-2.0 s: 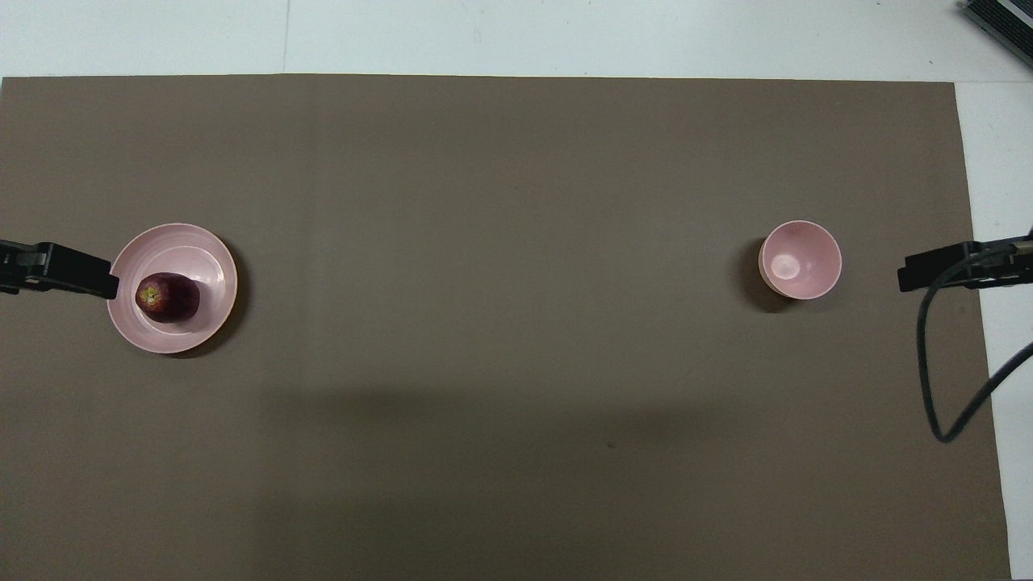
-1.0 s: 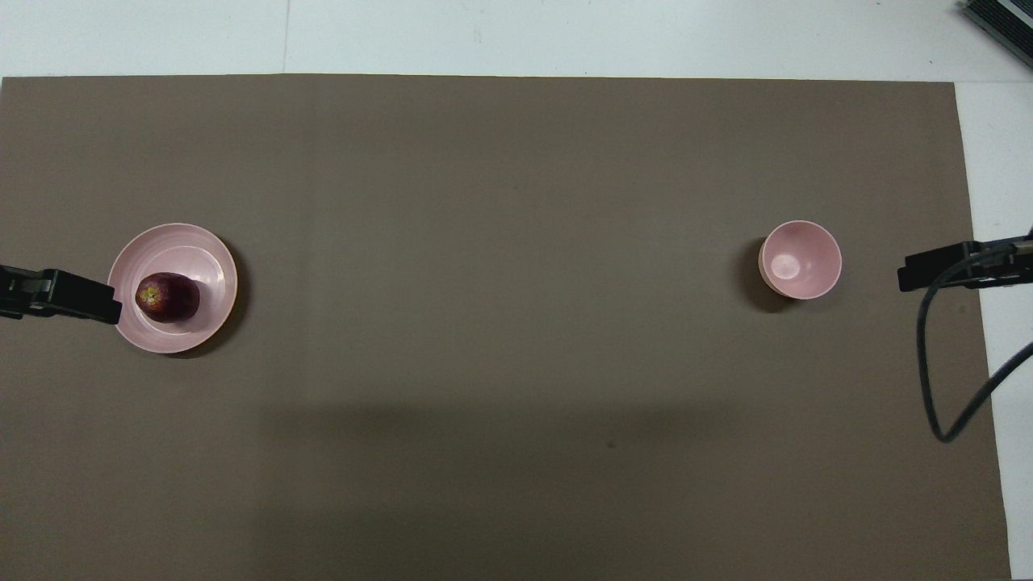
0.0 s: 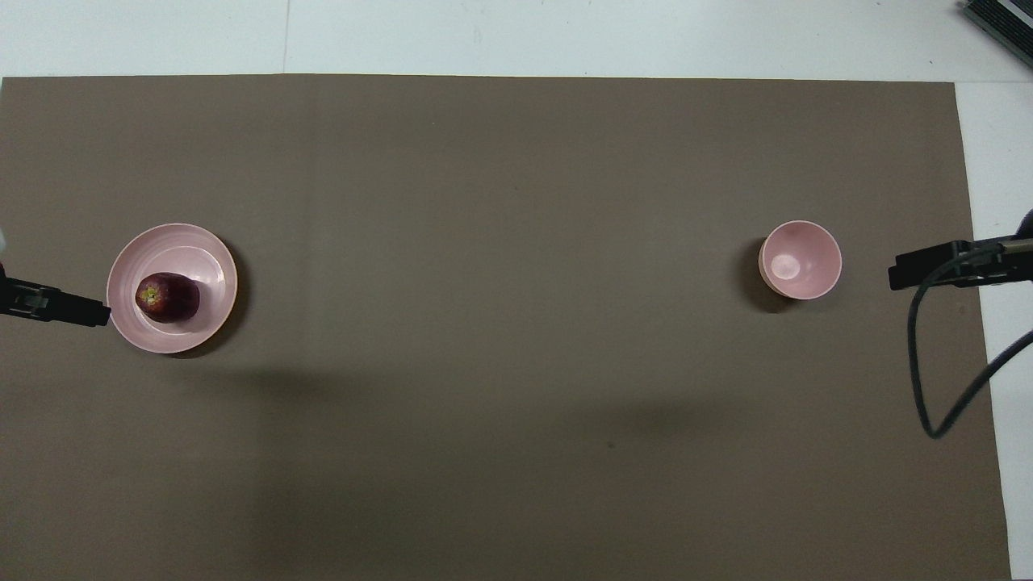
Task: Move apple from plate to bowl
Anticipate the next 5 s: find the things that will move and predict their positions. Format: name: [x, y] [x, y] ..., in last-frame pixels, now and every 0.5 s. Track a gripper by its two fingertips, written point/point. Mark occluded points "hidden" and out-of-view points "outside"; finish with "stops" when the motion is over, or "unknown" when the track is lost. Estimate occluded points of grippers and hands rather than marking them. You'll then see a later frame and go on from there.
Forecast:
red apple: [168, 297] [168, 297] [168, 297] [167, 294] [159, 275] [178, 266] [259, 262] [351, 250] [492, 260] [541, 269] [568, 284]
robot's left gripper: [116, 314]/[47, 299] [156, 305]/[97, 289] [182, 306]/[129, 293] [194, 301]/[152, 291] [181, 277]/[139, 269] [202, 261]/[162, 271] [286, 241]/[256, 278] [382, 221]/[359, 277] [517, 226]/[492, 286] [562, 237]/[540, 300] [588, 253]/[568, 320]
robot's right gripper: [960, 260]/[873, 263] [881, 229]/[805, 220] [807, 230]/[737, 209] [778, 258]/[708, 238] [769, 258]/[704, 232] [748, 262]/[698, 209] [721, 269]/[672, 210] [682, 272]/[640, 233] [666, 315]/[642, 290] [671, 329]/[648, 315] [662, 300]/[649, 288]

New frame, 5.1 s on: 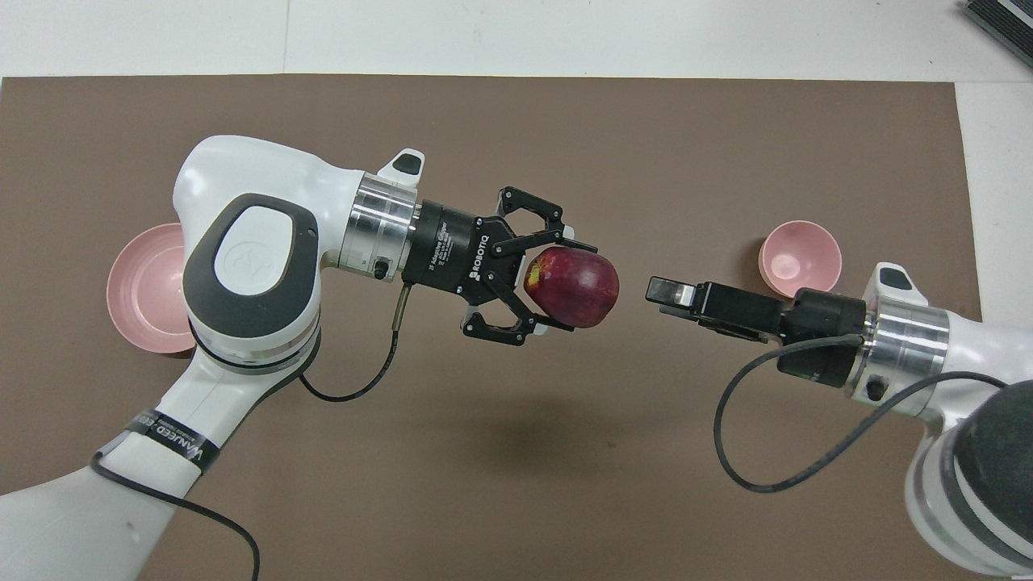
red apple: [571, 286] [625, 306] [649, 317] [652, 322] [651, 325] [708, 328] [817, 326] [849, 272] [818, 255] [803, 256] [801, 258]
robot's left gripper: [590, 254]/[570, 321] [643, 270]/[624, 341] [675, 284]/[655, 354] [674, 284]/[654, 354] [624, 255]/[598, 338] [510, 253]/[473, 320] [403, 249]/[359, 308] [300, 228]/[248, 283] [235, 230]/[167, 263] [166, 224]/[88, 233] [165, 221]/[85, 229]
robot's right gripper: [661, 300]/[648, 288] [648, 305]/[633, 294] [649, 307]/[635, 293] [646, 308]/[635, 291] [640, 314]/[629, 295] [703, 322]/[685, 305] [826, 320]/[785, 312] [873, 258]/[819, 263] [853, 236]/[797, 249] [834, 241]/[781, 252] [832, 241]/[780, 252]

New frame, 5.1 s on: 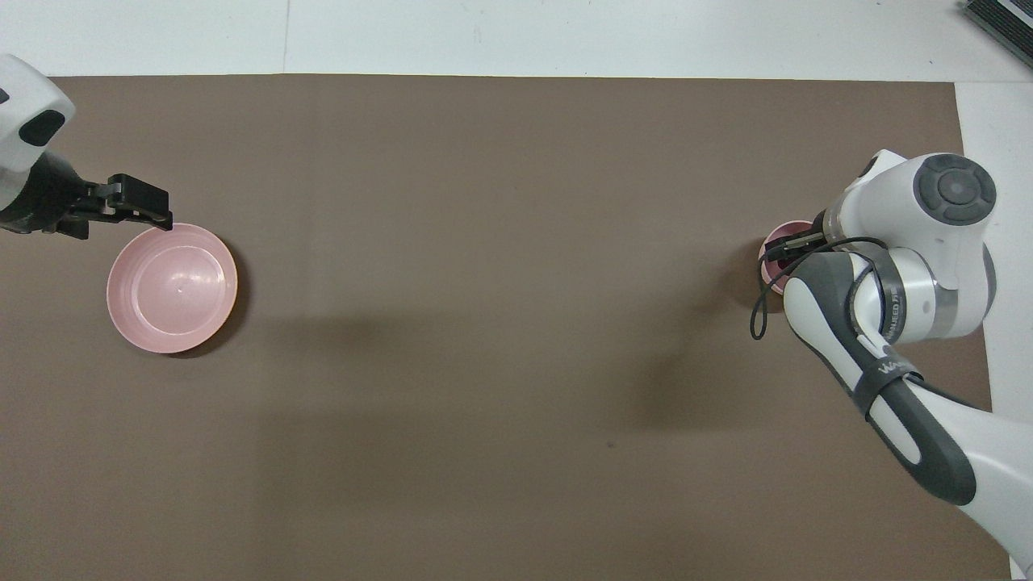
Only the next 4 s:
robot's left gripper: [165, 221]/[85, 229] [197, 227]/[117, 230] [158, 245]/[69, 242] [146, 255]/[55, 251] [144, 256]/[53, 252] [143, 256]/[52, 252] [140, 256]/[49, 253] [115, 255]/[20, 253] [93, 257]/outside
robot's right gripper: [832, 241]/[780, 252] [833, 243]/[781, 253] [835, 242]/[778, 252] [849, 233]/[787, 241] [912, 251]/[837, 252] [903, 304]/[820, 299] [943, 319]/[851, 314] outside/[946, 306] outside/[969, 307]

